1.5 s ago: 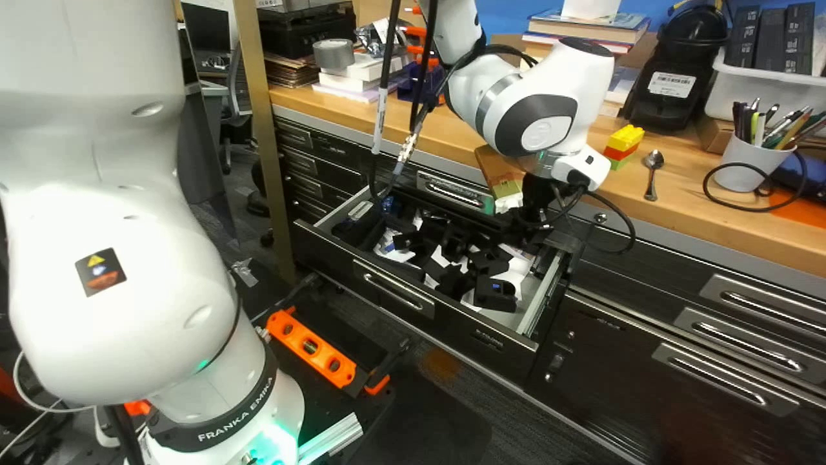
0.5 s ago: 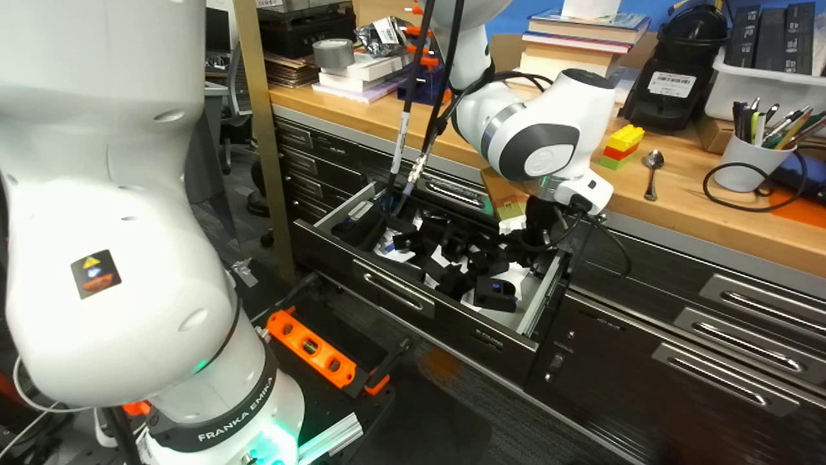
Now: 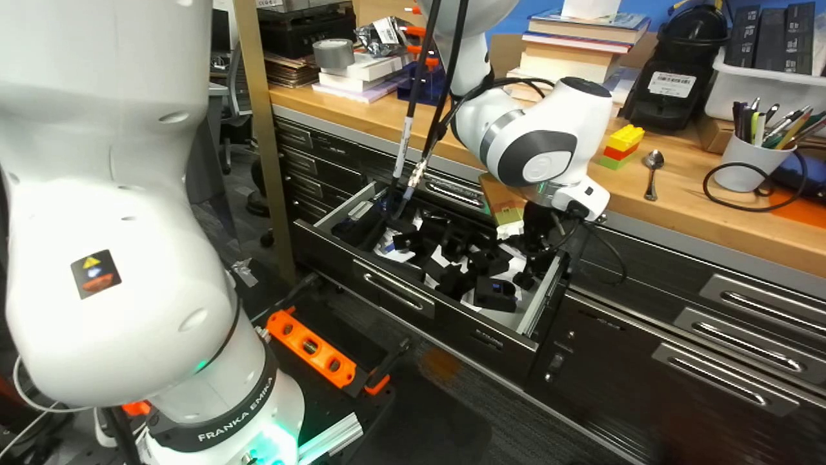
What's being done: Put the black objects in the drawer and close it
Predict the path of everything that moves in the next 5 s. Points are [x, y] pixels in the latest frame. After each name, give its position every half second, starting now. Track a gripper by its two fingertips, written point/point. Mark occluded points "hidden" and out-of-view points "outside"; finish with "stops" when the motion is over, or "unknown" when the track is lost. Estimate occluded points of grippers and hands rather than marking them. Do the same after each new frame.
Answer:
small black plastic part: [524, 279] [524, 279] [524, 280] [524, 280] [524, 280] [524, 280] [524, 279] [531, 267] [537, 258] hidden hidden
black drawer with metal handle: [436, 267] [436, 267] [436, 267] [436, 267] [436, 267] [436, 267] [437, 265] [447, 253] [453, 244] [458, 239] [462, 234]
gripper: [527, 276]/[514, 248] [520, 282]/[506, 249] [490, 286]/[484, 249] [477, 316]/[485, 279] [461, 320]/[474, 288] [434, 311]/[447, 282] [429, 306]/[440, 275] [432, 295]/[441, 262] [432, 279]/[439, 245] [435, 269]/[441, 234] [438, 261]/[442, 226]

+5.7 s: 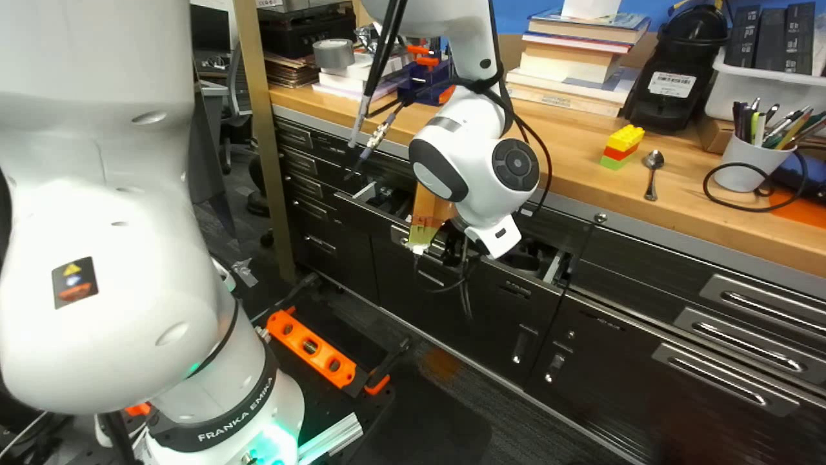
black drawer with metal handle: [462, 234] [462, 234] [463, 233] [463, 233] [468, 228] [477, 220] stops
gripper: [444, 257]/[448, 220] [455, 285]/[465, 245] [441, 324]/[454, 287] [431, 328]/[440, 295] [436, 303]/[440, 272] [434, 271]/[435, 242] [437, 257]/[436, 229] [441, 279]/[432, 252] [443, 272]/[422, 244] [451, 213]/[423, 186] [426, 193]/[393, 163]

